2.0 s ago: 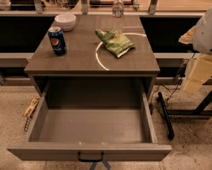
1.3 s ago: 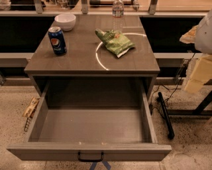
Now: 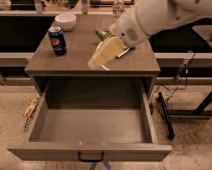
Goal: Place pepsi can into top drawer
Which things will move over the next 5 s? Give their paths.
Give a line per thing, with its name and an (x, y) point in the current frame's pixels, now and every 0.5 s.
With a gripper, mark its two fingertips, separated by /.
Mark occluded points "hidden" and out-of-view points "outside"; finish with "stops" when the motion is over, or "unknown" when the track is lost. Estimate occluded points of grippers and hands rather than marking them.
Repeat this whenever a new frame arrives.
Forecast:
blue pepsi can: (58, 41) (58, 41) (58, 41) (58, 41) (58, 41) (58, 41) (58, 41) (58, 41) (58, 41) (58, 41) (63, 40)
robot gripper: (90, 66)/(109, 28) (78, 62)/(100, 28) (76, 62)/(99, 28) (60, 57)/(82, 28) (50, 55)/(72, 29) (43, 54)/(65, 30) (47, 53)/(66, 30) (42, 48)/(59, 29) (42, 44)/(56, 29) (43, 40)/(56, 29) (51, 37)/(63, 27)

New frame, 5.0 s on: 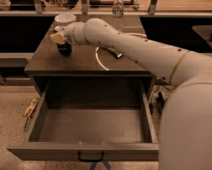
blue pepsi can: (63, 40) (71, 43) (79, 49) (84, 57) (89, 65) (89, 74) (88, 86) (80, 96) (76, 102) (73, 104) (70, 108)
robot gripper: (51, 37)/(63, 27) (59, 39)/(73, 28) (66, 44)/(81, 34) (71, 52)/(87, 41) (75, 60)/(93, 48) (75, 70)/(92, 58) (76, 84)/(90, 70) (69, 98)/(80, 82) (66, 104)/(75, 87) (63, 106)/(72, 90) (61, 110)/(69, 94)

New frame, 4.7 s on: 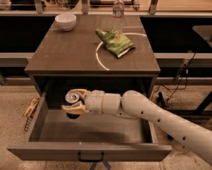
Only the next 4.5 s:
blue pepsi can: (72, 105) (69, 109) (67, 112) (67, 114) (68, 116) (72, 118) stops
robot gripper: (63, 107)/(71, 91) (60, 112)/(67, 95) (58, 115)/(65, 98) (56, 117)/(64, 100) (55, 118)/(63, 101) (54, 127)/(71, 94) (62, 121)/(76, 97) (71, 117)/(84, 97) (78, 120)/(96, 92) (83, 122)/(104, 88)

